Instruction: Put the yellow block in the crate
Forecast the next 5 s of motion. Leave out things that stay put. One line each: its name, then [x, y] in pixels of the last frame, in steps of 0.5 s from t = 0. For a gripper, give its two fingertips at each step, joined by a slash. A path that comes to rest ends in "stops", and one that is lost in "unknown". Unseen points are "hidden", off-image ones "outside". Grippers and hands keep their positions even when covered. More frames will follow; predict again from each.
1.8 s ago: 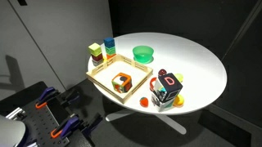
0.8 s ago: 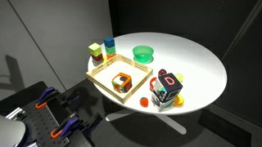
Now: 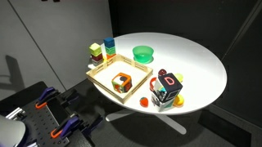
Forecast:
gripper: [57, 2]/[45, 1] [58, 3]/[47, 1] [63, 7]/[52, 5] [80, 18]/[69, 15] [90, 32]/[78, 28] [95, 41]/[84, 36] [95, 43]/[85, 39] [98, 44]/[88, 41] [99, 46]/[89, 42] stops

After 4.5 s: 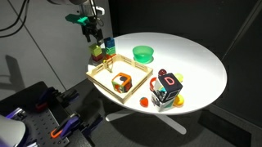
yellow block: [95, 49] [95, 49] [95, 49] [95, 49] [94, 48] [95, 47] [96, 54] [96, 64] [96, 69] [98, 72] [100, 73]
gripper: [99, 46]/[90, 42] [100, 46]/[91, 43] [100, 48]/[91, 44] [99, 50]/[92, 48] [96, 48]/[91, 46] [97, 46]/[92, 44] [99, 53]/[94, 50] [99, 64]/[93, 61] [98, 69]/[91, 67] [99, 68]/[93, 67] [104, 67]/[92, 65]

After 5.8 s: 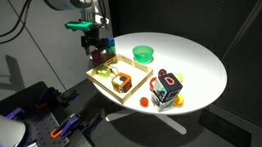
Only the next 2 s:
gripper: [100, 58]/[89, 55] [98, 48]/[87, 45] [96, 36]/[86, 32] [87, 28]/[78, 25] [72, 22]/[60, 20]

